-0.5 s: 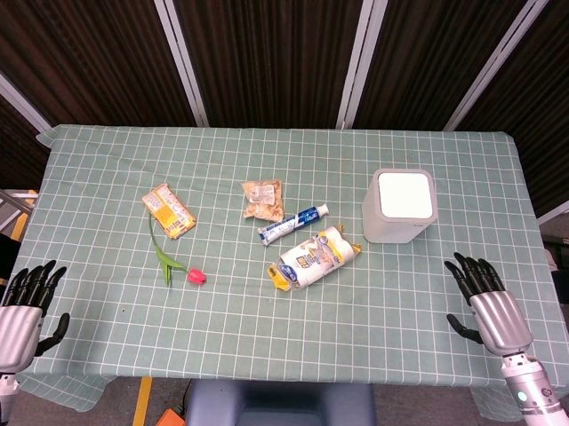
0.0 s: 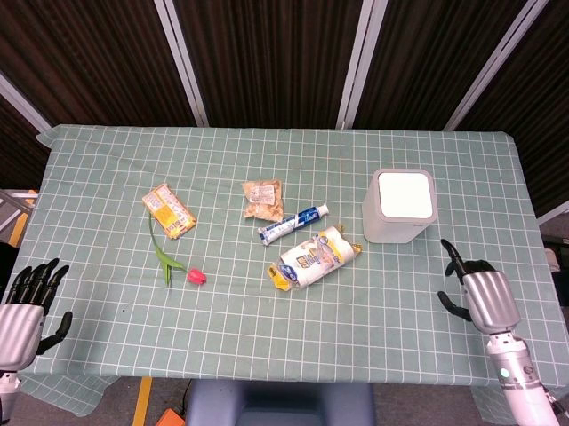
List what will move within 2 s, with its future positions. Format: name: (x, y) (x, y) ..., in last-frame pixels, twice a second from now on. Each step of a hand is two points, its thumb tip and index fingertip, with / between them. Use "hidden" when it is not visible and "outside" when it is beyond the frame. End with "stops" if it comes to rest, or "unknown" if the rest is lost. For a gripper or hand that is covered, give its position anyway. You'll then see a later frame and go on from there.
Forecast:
right robot hand: (440, 293)/(443, 241) (424, 266)/(421, 219) (417, 253)/(413, 208) (429, 274)/(425, 226) (445, 309)/(441, 258)

